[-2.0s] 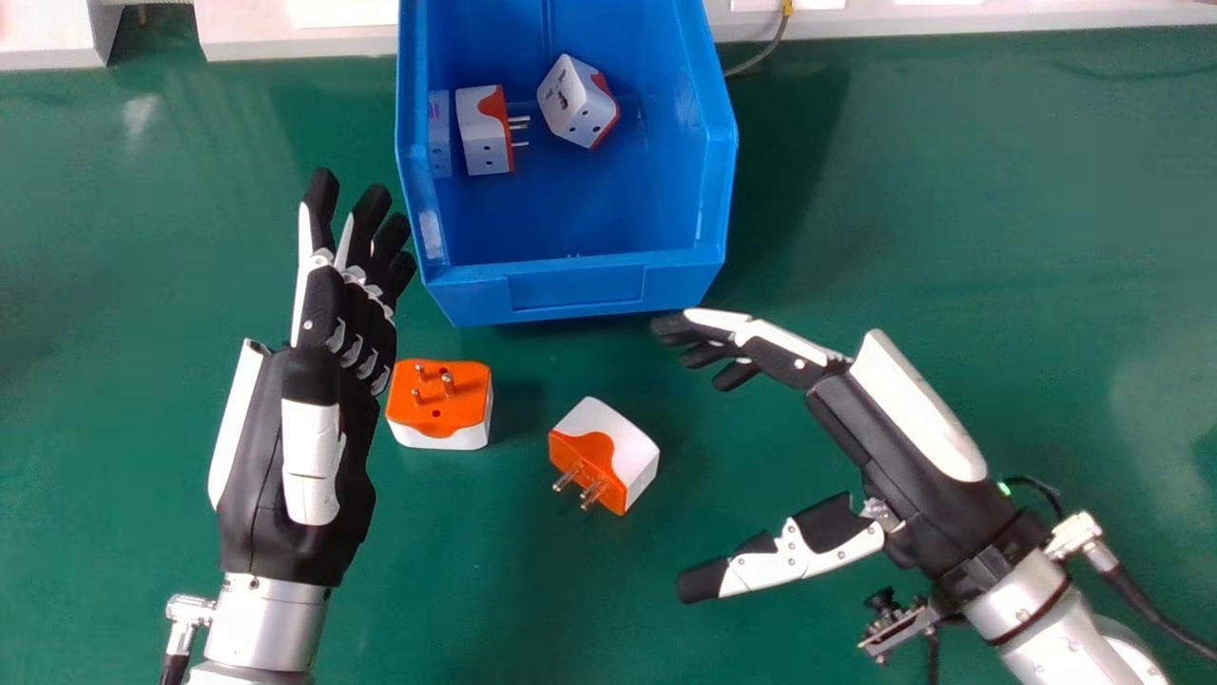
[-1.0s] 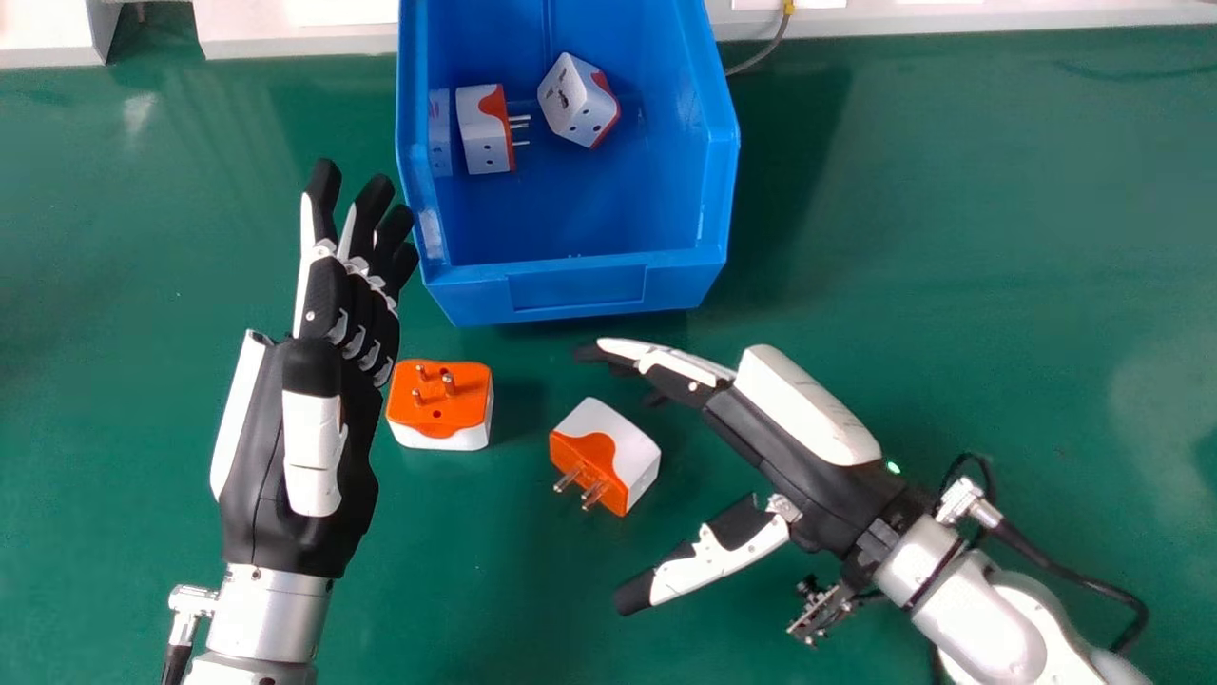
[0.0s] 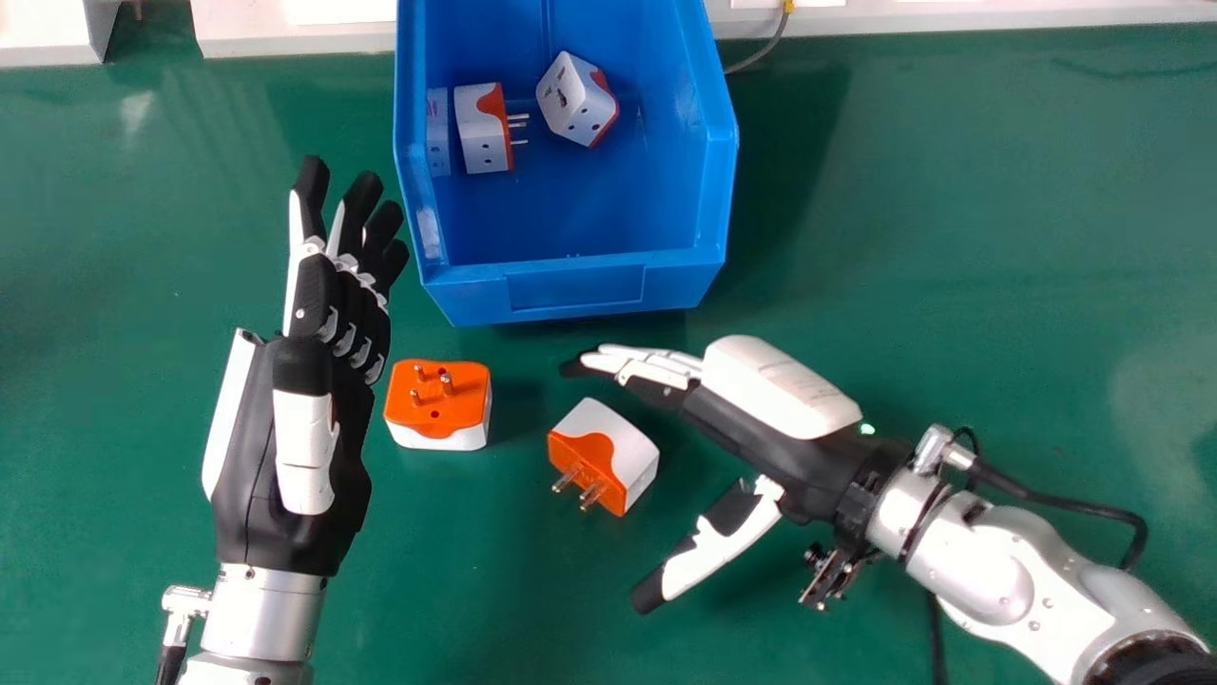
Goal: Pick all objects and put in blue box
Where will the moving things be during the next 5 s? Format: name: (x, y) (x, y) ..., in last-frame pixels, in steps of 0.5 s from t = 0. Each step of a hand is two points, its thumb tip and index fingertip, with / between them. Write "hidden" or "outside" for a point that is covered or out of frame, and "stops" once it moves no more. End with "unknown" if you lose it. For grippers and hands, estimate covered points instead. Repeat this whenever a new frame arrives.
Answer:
orange and white plug adapter: (603, 455) (603, 455) (603, 455) (603, 455) (603, 455) (603, 455) (610, 455) (611, 433) (616, 370) (617, 267) (602, 157)
right robot hand: (637, 603)/(563, 369) (610, 580)/(555, 352) (580, 571)/(527, 342) (576, 571)/(515, 348) (605, 554)/(523, 360) (607, 552)/(536, 398) (612, 540)/(557, 409) (610, 514)/(566, 390) (608, 458)/(571, 318) (600, 362)/(573, 203) (574, 253)/(566, 90)

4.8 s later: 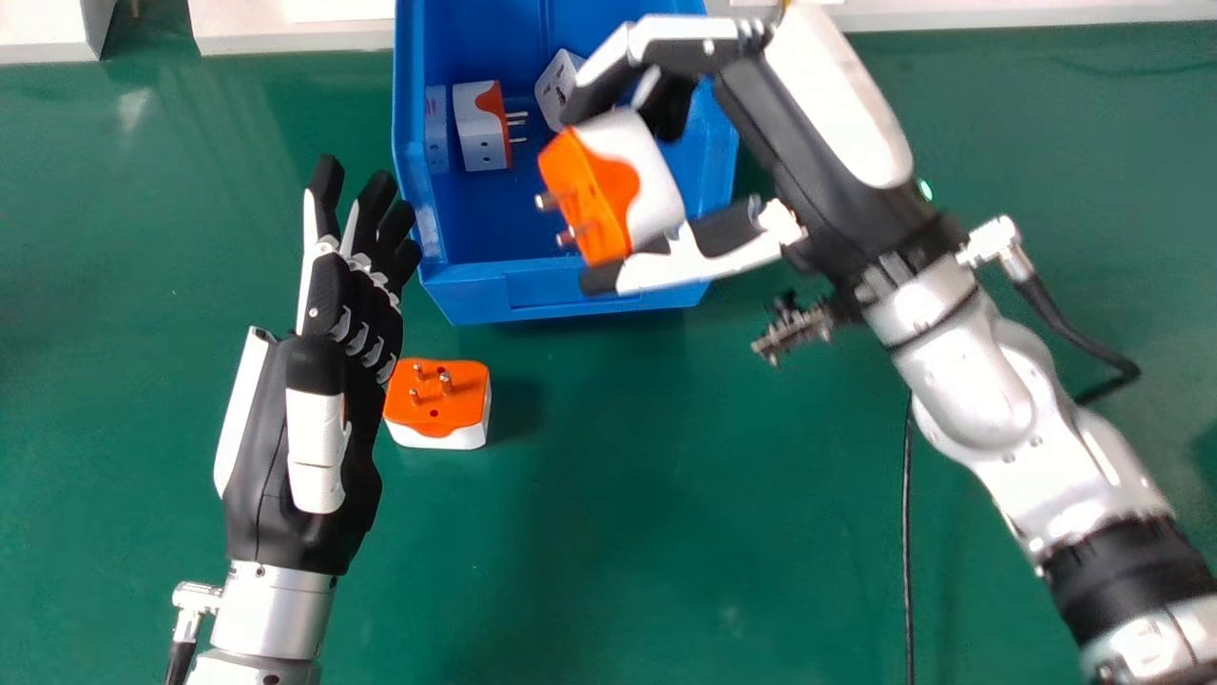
orange and white plug adapter: (610, 185) (589, 116) (577, 63) (603, 71) (628, 80) (609, 142) (570, 175) (546, 168) stops
left robot hand: (329, 259)/(329, 158) (336, 262)/(338, 162) (340, 263)/(343, 164) (327, 257)/(328, 156) (314, 251)/(313, 148) (315, 249)/(314, 148) (318, 249)/(319, 148) (294, 247)/(292, 147) (235, 244)/(226, 142) (204, 244)/(191, 139) (209, 244)/(196, 140)
right robot hand: (584, 282)/(569, 116) (561, 211)/(561, 52) (547, 155)/(559, 3) (575, 162)/(575, 17) (603, 168)/(592, 31) (597, 176)/(578, 22) (580, 186)/(561, 7) (571, 218)/(551, 2) (569, 317)/(532, 61) (556, 442)/(500, 180) (540, 514)/(467, 250)

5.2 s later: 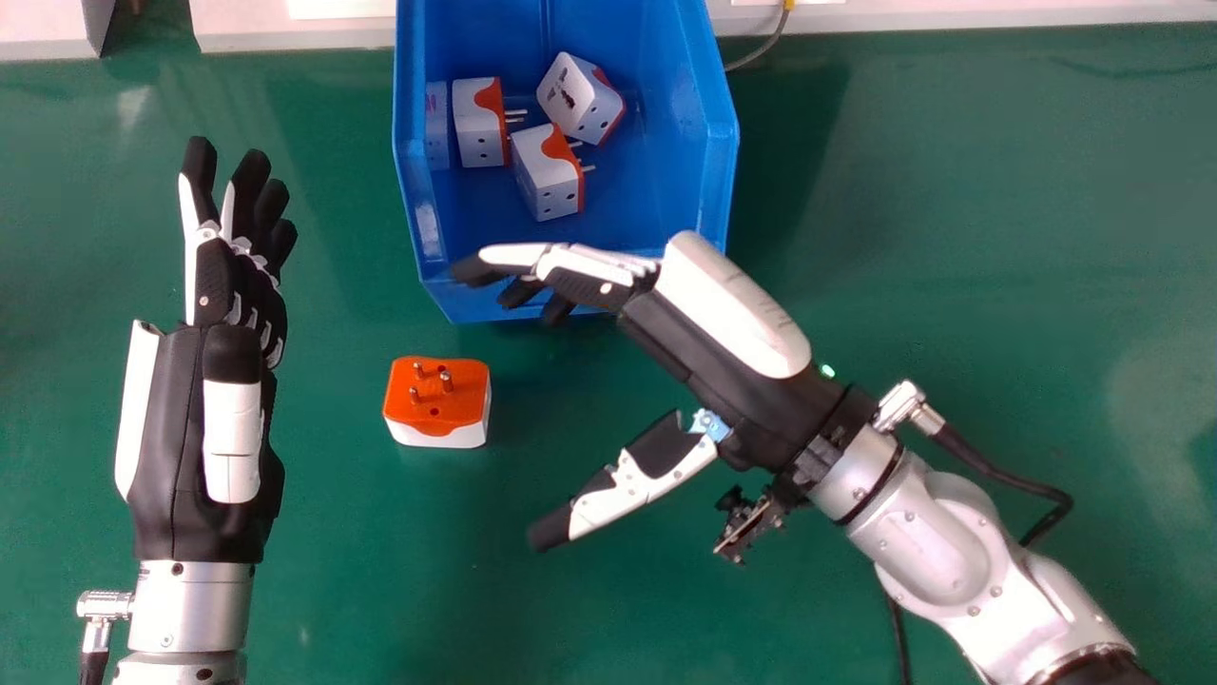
right robot hand: (534, 538)/(454, 274) (508, 596)/(416, 365) (501, 582)/(406, 350) (493, 570)/(397, 339) (485, 560)/(390, 329) (477, 550)/(384, 320) (467, 548)/(373, 322) (462, 548)/(365, 325) (464, 544)/(361, 327) (472, 540)/(367, 329) (471, 552)/(368, 346)

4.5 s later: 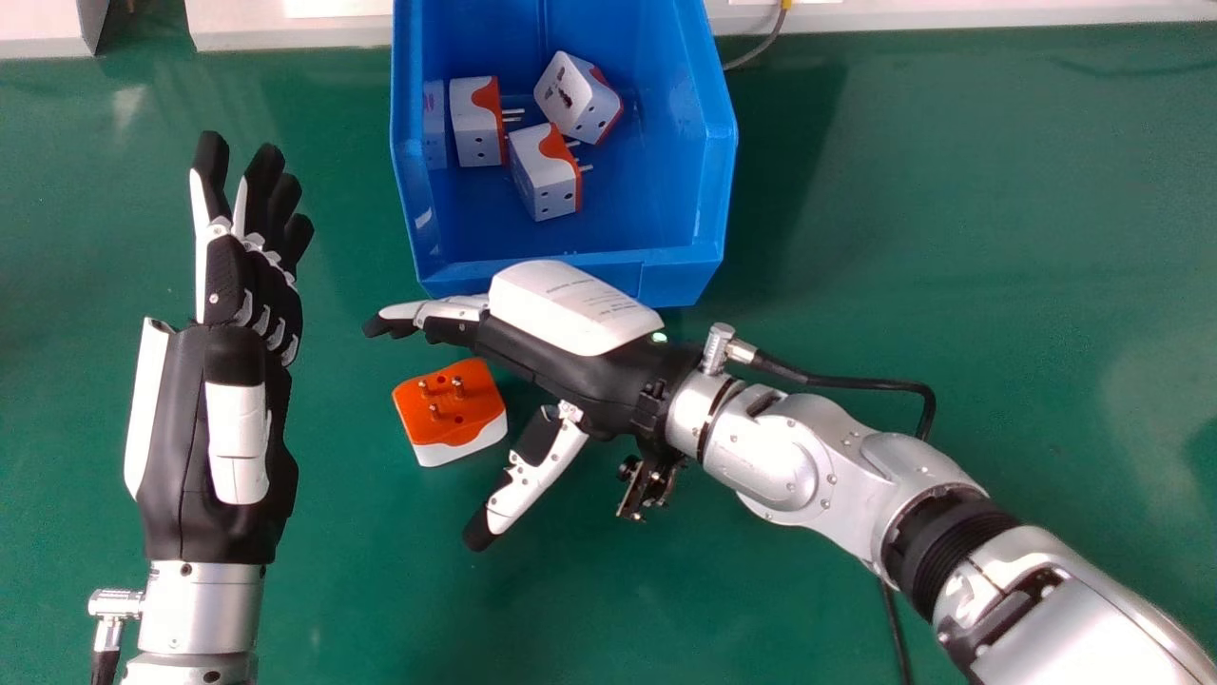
orange and white plug adapter: (449, 411) (449, 414) (449, 417) (449, 419) (452, 421) (454, 422) (473, 445) (489, 451) (488, 419) (488, 362) (494, 266)
right robot hand: (472, 540)/(367, 329) (471, 552)/(368, 346) (470, 563)/(370, 362) (464, 569)/(369, 371) (482, 550)/(386, 377) (500, 531)/(403, 382) (487, 514)/(421, 407) (489, 507)/(438, 414) (480, 476)/(435, 375) (477, 422)/(435, 309) (481, 333)/(447, 204)

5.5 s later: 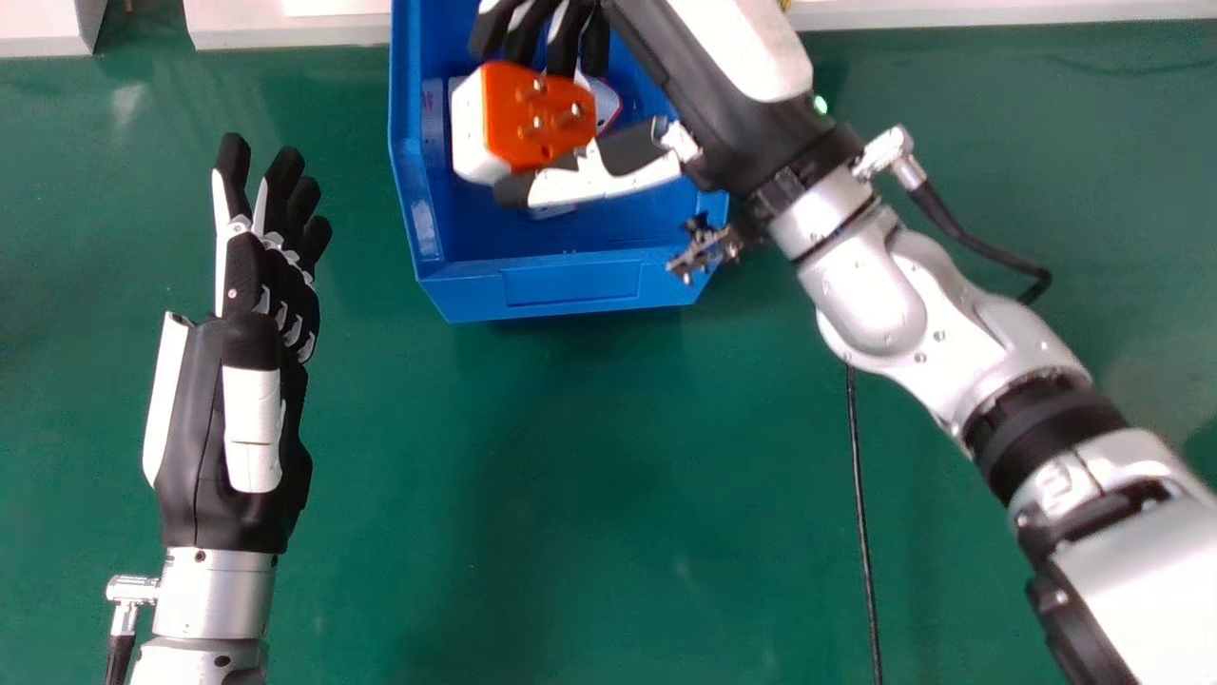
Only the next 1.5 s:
orange and white plug adapter: (523, 124) (553, 65) (565, 92) (576, 120)
right robot hand: (498, 192)/(479, 53) (519, 127)/(510, 0) (532, 152)/(520, 29) (544, 177)/(530, 57)

